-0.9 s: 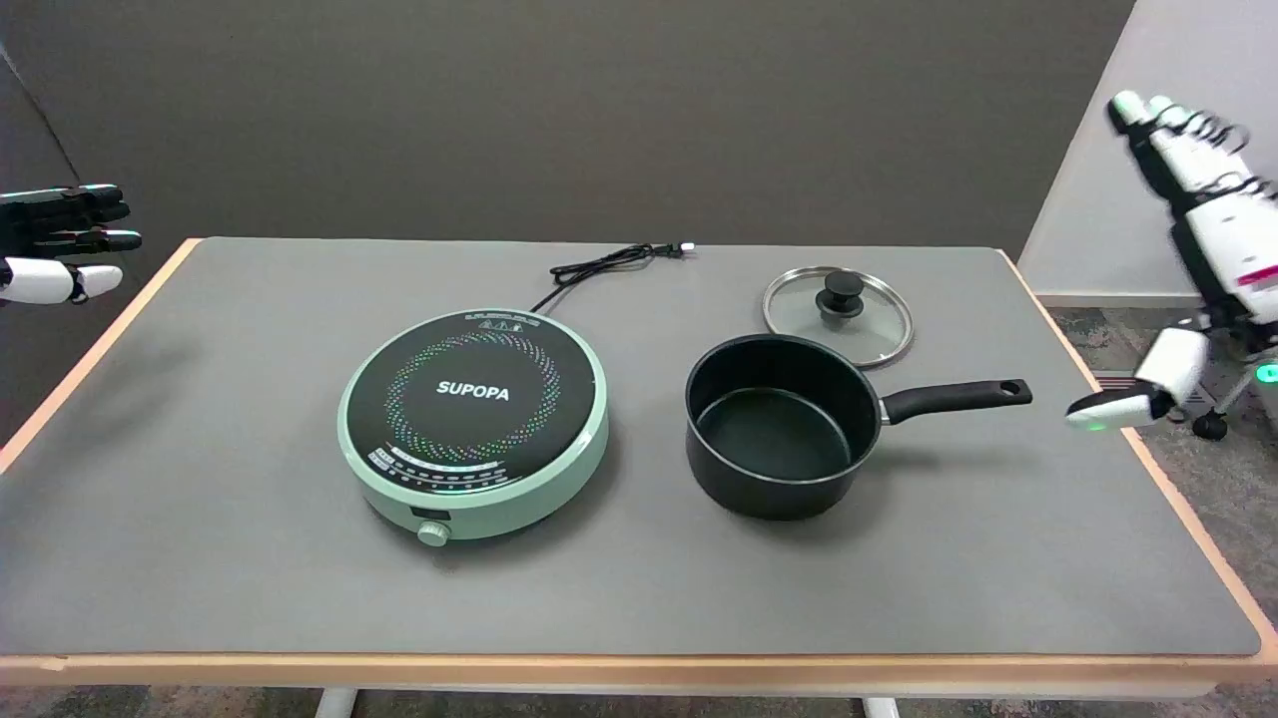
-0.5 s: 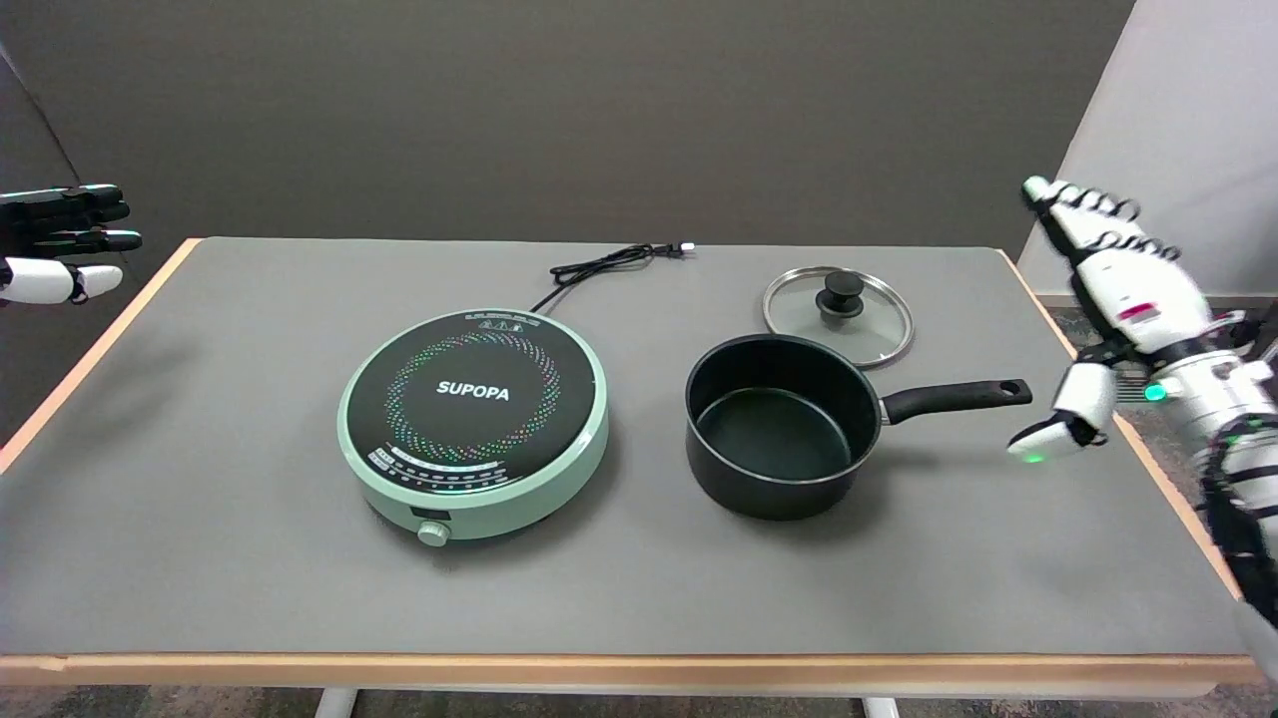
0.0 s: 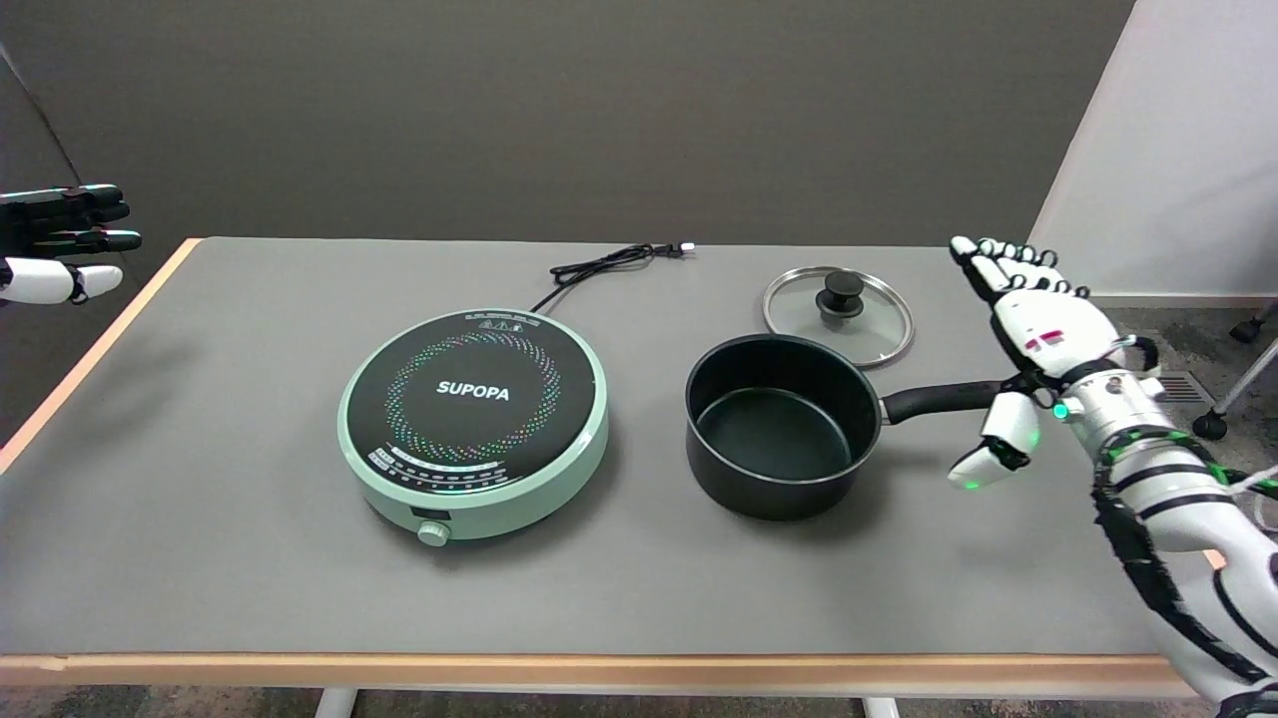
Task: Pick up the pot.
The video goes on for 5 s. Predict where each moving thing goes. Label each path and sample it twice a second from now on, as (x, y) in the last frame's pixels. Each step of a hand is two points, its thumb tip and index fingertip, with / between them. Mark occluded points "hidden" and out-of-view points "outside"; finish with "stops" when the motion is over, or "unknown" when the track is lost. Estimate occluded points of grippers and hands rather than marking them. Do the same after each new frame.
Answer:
right robot hand: (952, 477)/(956, 245) (904, 483)/(908, 262) (887, 486)/(896, 272) (883, 489)/(895, 282) (883, 493)/(895, 292) (883, 497)/(895, 303) (886, 489)/(893, 301) (890, 482)/(891, 300) (888, 479)/(893, 318) (886, 477)/(895, 342) (883, 475)/(898, 366)

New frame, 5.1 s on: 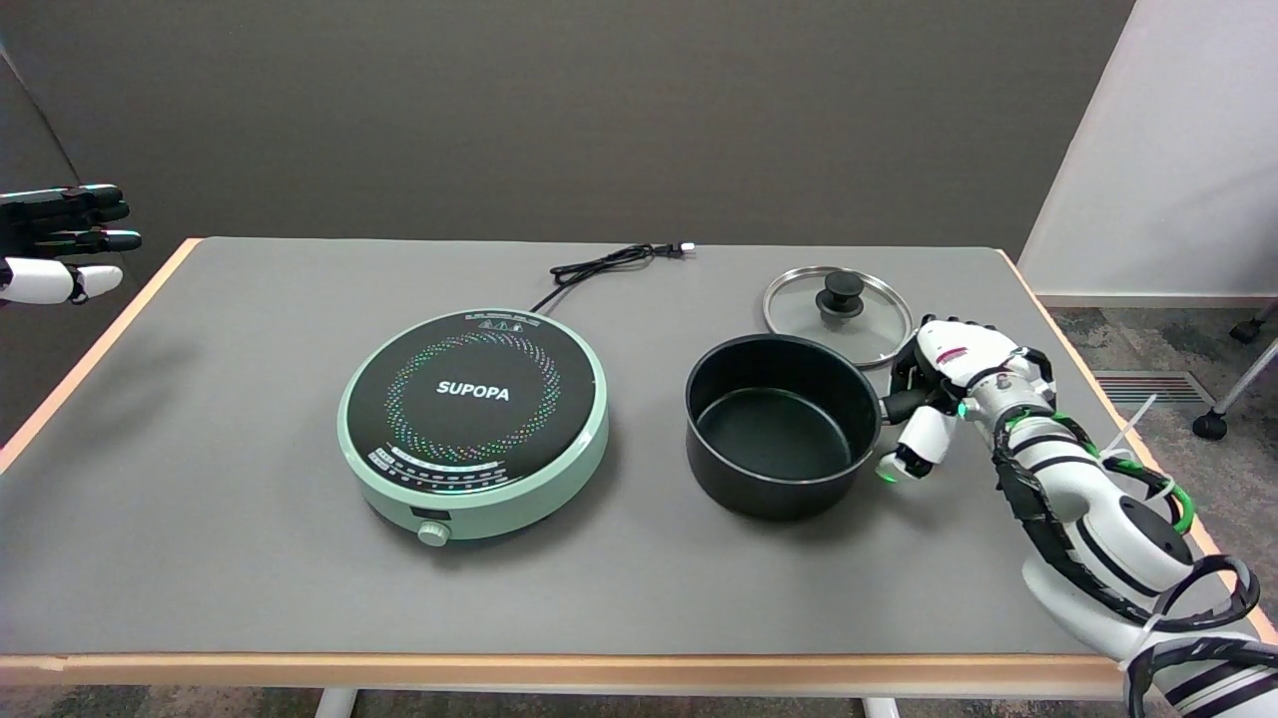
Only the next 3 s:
black saucepan: (803, 423) (803, 423) (804, 425) (807, 431) (811, 421) (811, 407) (783, 379)
right robot hand: (883, 475)/(899, 371) (882, 458)/(897, 388) (888, 451)/(900, 397) (891, 451)/(903, 403) (897, 441)/(907, 391) (897, 427)/(907, 377) (875, 399)/(881, 347)

